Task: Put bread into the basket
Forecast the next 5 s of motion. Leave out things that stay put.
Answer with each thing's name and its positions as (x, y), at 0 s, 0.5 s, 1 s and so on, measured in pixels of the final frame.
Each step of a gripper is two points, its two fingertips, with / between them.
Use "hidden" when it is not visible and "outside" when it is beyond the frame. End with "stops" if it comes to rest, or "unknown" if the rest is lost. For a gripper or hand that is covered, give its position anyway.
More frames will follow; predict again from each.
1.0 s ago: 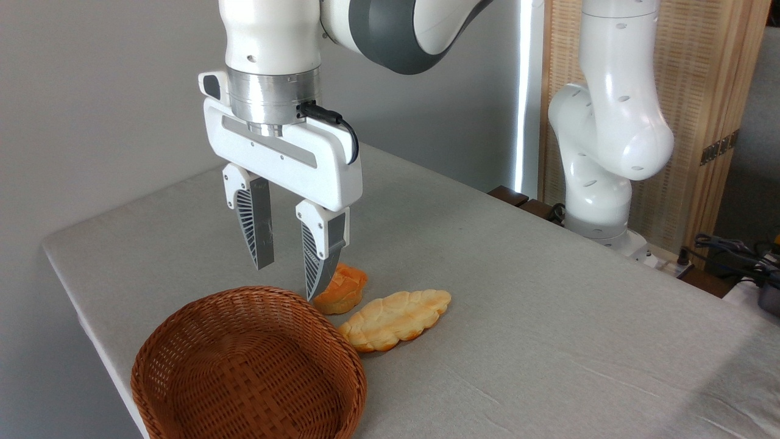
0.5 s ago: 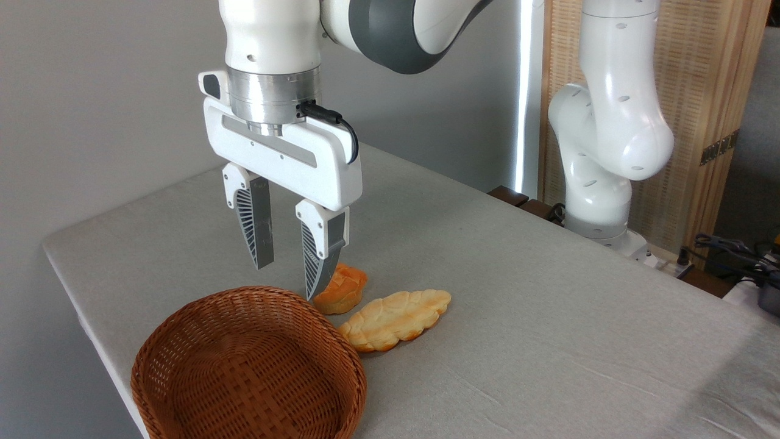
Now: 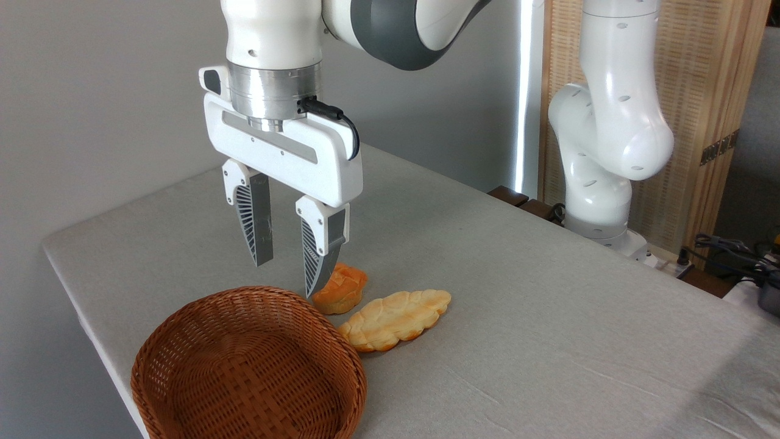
robot gripper: (263, 263)/(312, 296) (263, 261)/(310, 293) (265, 264)/(310, 295) (266, 265)/(311, 296) (271, 261)/(313, 292) (284, 258)/(321, 288) (299, 262)/(334, 291) (314, 266)/(347, 293) (319, 273)/(351, 298) (316, 279)/(345, 305) (321, 287)/(340, 301)

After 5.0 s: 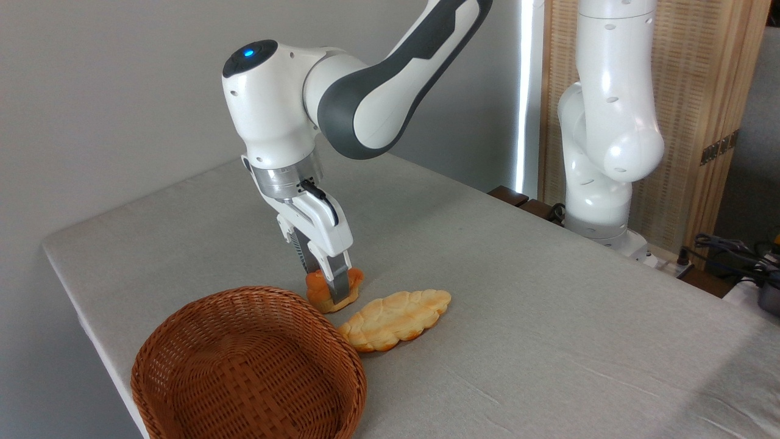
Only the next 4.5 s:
round orange bread bun: (333, 289) (328, 284) (294, 249) (257, 248) (242, 277) (229, 306) (224, 330) (221, 350) stops
robot gripper: (321, 287)/(340, 301) (314, 280)/(333, 295) (279, 245)/(297, 260) (240, 246)/(261, 261) (223, 275)/(248, 293) (208, 298)/(237, 319) (199, 292)/(231, 321) (198, 285)/(232, 320) (224, 270)/(261, 303) (250, 254)/(289, 286)

